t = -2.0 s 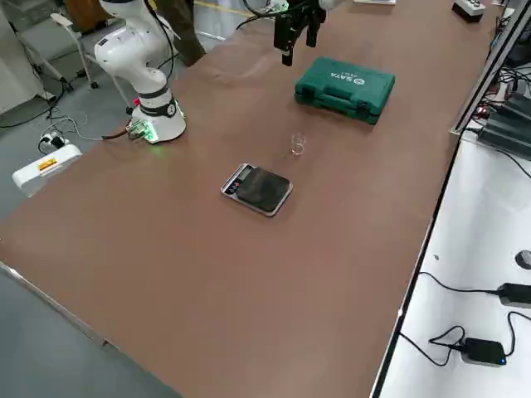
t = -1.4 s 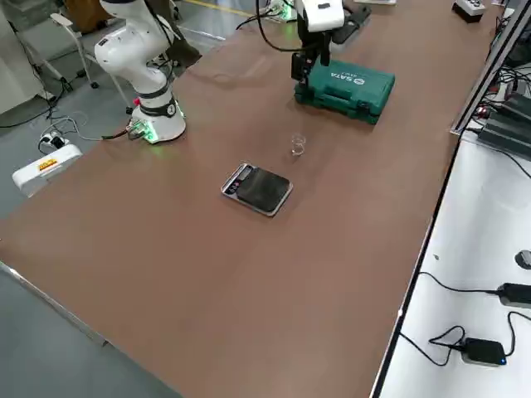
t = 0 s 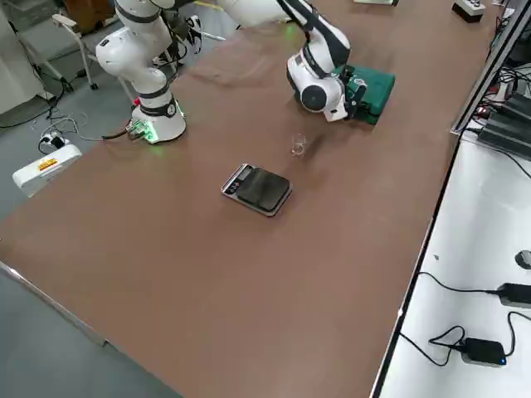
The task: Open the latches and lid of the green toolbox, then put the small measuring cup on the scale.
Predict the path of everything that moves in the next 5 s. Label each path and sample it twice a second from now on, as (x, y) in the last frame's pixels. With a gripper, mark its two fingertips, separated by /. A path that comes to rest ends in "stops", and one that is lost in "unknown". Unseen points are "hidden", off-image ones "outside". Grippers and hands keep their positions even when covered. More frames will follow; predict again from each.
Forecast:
green toolbox: (345, 90) (345, 90) (345, 90) (345, 90) (345, 90) (346, 90) (348, 90) (350, 86) (353, 79) (355, 73) (358, 68)
robot's left gripper: (394, 4)/(394, 4) (387, 22)/(387, 22) (376, 28)/(376, 28) (379, 30)/(379, 30) stops
robot's right gripper: (338, 97)/(349, 74) (333, 104)/(341, 84) (334, 102)/(342, 84) (334, 103)/(342, 86) (335, 101)/(340, 91) (338, 97)/(340, 92) (344, 84)/(347, 78) (348, 67)/(355, 55) (348, 45)/(356, 32) (350, 28)/(361, 11) (354, 12)/outside

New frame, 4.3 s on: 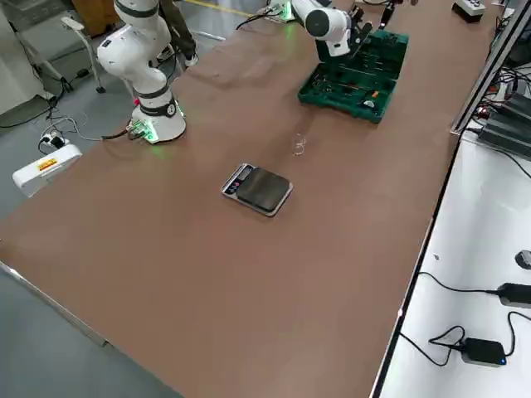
green toolbox: (354, 75) (357, 70) (359, 66) (360, 64) (361, 63) (361, 63) (361, 62) (361, 62) (360, 63) (359, 65) (359, 67)
robot's right gripper: (349, 34)/(359, 19) (354, 19)/(365, 1) (353, 5)/outside (357, 5)/outside (365, 24)/outside (365, 59)/(377, 32) (340, 71)/(353, 47) (300, 54)/(318, 35) (295, 53)/(312, 36) (305, 80)/(320, 64) (299, 114)/(313, 100)

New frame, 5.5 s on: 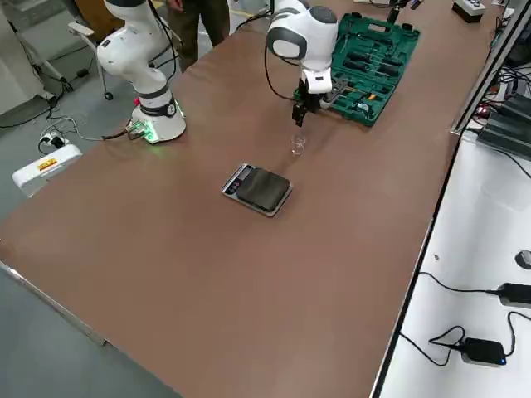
green toolbox: (358, 70) (356, 73) (354, 75) (353, 78) (351, 81) stops
small clear measuring cup: (298, 144) (298, 144) (298, 144) (298, 144) (298, 144) (298, 144) (299, 143) (301, 142) (302, 141) (287, 156) (272, 171)
robot's left gripper: (386, 34)/(386, 34) (381, 41)/(381, 41) (380, 44)/(380, 44) (378, 46)/(378, 46) (375, 51)/(375, 51) (377, 49)/(377, 49) (384, 35)/(384, 35) outside outside outside outside
robot's right gripper: (299, 124)/(311, 112) (299, 134)/(308, 124) (300, 137)/(308, 128) (301, 138)/(307, 131) (301, 139)/(306, 134) (302, 139)/(304, 136) (303, 140)/(304, 138) (303, 139)/(304, 138) (305, 136)/(306, 135) (299, 139)/(300, 138) (276, 162)/(277, 161)

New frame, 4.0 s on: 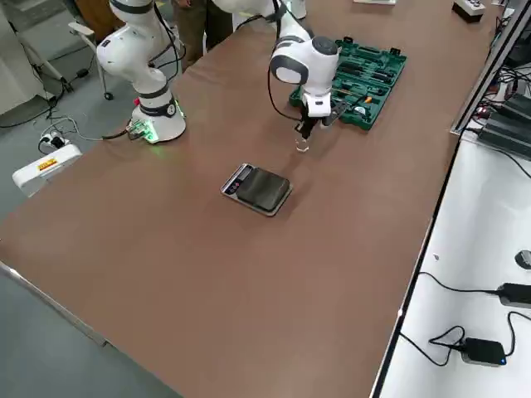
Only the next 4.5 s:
small clear measuring cup: (302, 141) (287, 156) (272, 171) (266, 179) stops
robot's right gripper: (305, 136)/(306, 135) (299, 139)/(300, 138) (276, 162)/(277, 161) (268, 173)/(269, 172) (268, 174)/(269, 172) (267, 175)/(268, 174) (266, 176)/(268, 173) (263, 177)/(269, 170) (267, 171)/(273, 163) (288, 143)/(303, 126)

